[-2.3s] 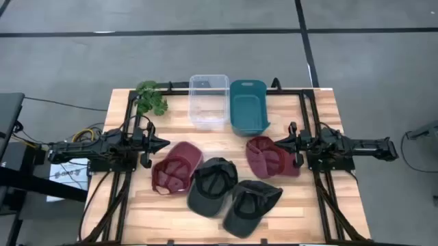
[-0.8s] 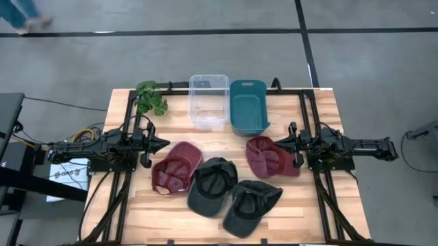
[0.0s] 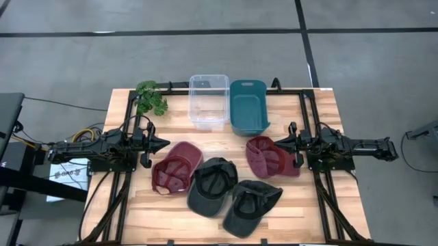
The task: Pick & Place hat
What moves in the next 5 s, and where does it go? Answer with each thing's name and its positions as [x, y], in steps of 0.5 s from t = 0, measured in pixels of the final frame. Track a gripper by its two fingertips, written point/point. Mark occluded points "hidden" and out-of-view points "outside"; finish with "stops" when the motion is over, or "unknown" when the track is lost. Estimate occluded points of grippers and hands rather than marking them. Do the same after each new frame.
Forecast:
robot's right gripper: [273, 144]/[273, 144] [275, 141]/[275, 141] [273, 144]/[273, 144] [269, 146]/[269, 145] [269, 141]/[270, 137] [269, 140]/[270, 137] [270, 139]/[272, 136] [274, 171]/[274, 168] [279, 184]/[280, 181] [278, 182]/[279, 178] [281, 178]/[281, 177]

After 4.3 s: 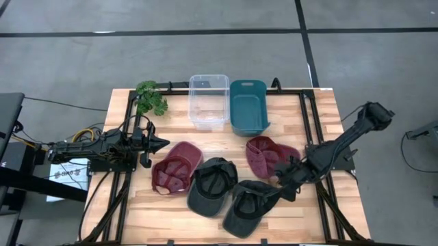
maroon cap: [271, 158] [271, 158] [271, 158] [271, 158] [271, 158] [271, 158] [272, 158] [272, 158] [274, 156] [269, 149] [261, 141]
robot's right gripper: [279, 184]/[279, 180] [279, 180]/[280, 177] [281, 178]/[282, 176] [281, 180]/[284, 173] [282, 180]/[285, 173] [282, 178]/[284, 174] [282, 177]/[283, 175] [282, 177]/[283, 175] [286, 173]/[286, 173] [273, 162]/[273, 162] [272, 164]/[272, 164]

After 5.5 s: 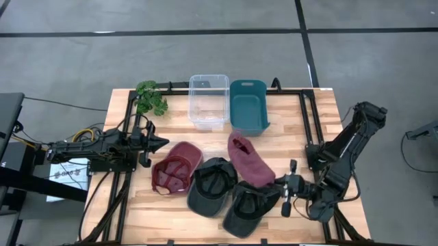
maroon cap: [251, 162] [264, 133] [230, 146] [220, 171] [224, 168] [226, 170] [229, 171] [233, 169] [234, 167] [234, 165] [234, 163]
robot's left gripper: [169, 141]/[169, 142] [155, 132]/[155, 132] [174, 140]/[174, 140] [188, 155]/[188, 155] [189, 160]/[189, 160] [193, 159]/[193, 159] [192, 162]/[192, 162] [190, 161]/[190, 161] [190, 161]/[190, 161] [190, 161]/[190, 161] [186, 174]/[186, 175]
robot's right gripper: [263, 183]/[263, 182] [259, 163]/[259, 163] [236, 172]/[236, 172] [240, 193]/[240, 193] [240, 184]/[240, 184] [243, 190]/[243, 189] [248, 189]/[248, 189] [251, 190]/[251, 190] [251, 189]/[251, 189] [251, 189]/[251, 188] [250, 185]/[250, 185]

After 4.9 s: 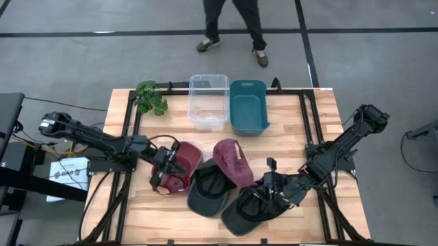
maroon cap: [234, 163] [236, 160] [227, 163] [229, 141] [232, 135] [222, 167] [216, 172] [207, 180] [204, 184] [204, 187] [200, 182]
robot's left gripper: [186, 173]/[186, 174] [186, 174]/[186, 174] [190, 165]/[190, 165] [190, 165]/[190, 165] [190, 165]/[190, 165] [190, 165]/[190, 165] [190, 164]/[190, 164] [196, 167]/[196, 167] [200, 174]/[200, 175] [190, 193]/[189, 193] [182, 202]/[181, 203]
robot's right gripper: [250, 186]/[250, 186] [251, 184]/[251, 184] [243, 187]/[243, 187] [244, 152]/[244, 152] [242, 161]/[242, 161] [241, 186]/[241, 185] [235, 189]/[235, 189] [230, 193]/[230, 193] [229, 194]/[229, 194] [225, 190]/[225, 190] [223, 182]/[223, 182]

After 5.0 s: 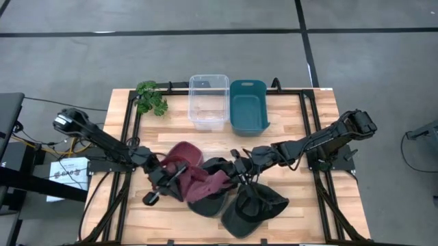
robot's left gripper: [182, 202]/[181, 203] [165, 213]/[165, 213] [187, 194]/[187, 194] [191, 188]/[189, 193] [194, 179]/[192, 186] [195, 170]/[194, 177] [195, 169]/[194, 176] [194, 174]/[194, 175] [185, 190]/[184, 190] [186, 187]/[186, 187] [188, 185]/[188, 186]
robot's right gripper: [223, 182]/[223, 182] [224, 184]/[224, 184] [224, 186]/[224, 185] [225, 185]/[225, 184] [225, 183]/[225, 183] [227, 187]/[226, 187] [226, 189]/[226, 189] [224, 184]/[224, 181] [223, 176]/[223, 168] [216, 173]/[215, 163] [213, 174]/[211, 164]

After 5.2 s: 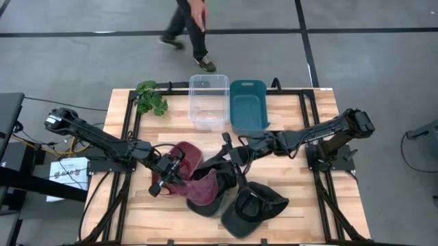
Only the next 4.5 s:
maroon cap: [198, 188] [198, 189] [198, 190] [198, 191] [198, 190] [201, 186] [215, 163] [231, 118] [247, 95] [249, 92]
robot's left gripper: [188, 185]/[188, 186] [188, 185]/[188, 186] [188, 185]/[188, 186] [189, 185]/[189, 185] [190, 183]/[189, 184] [192, 180]/[187, 187] [189, 178]/[184, 185] [192, 170]/[188, 178] [195, 163]/[192, 170] [195, 162]/[192, 170]
robot's right gripper: [211, 172]/[208, 163] [199, 180]/[195, 171] [203, 190]/[198, 182] [201, 186]/[200, 183] [201, 185]/[201, 185] [205, 176]/[205, 176] [222, 154]/[222, 154] [242, 107]/[242, 107] [252, 81]/[252, 81] [251, 75]/[251, 75]

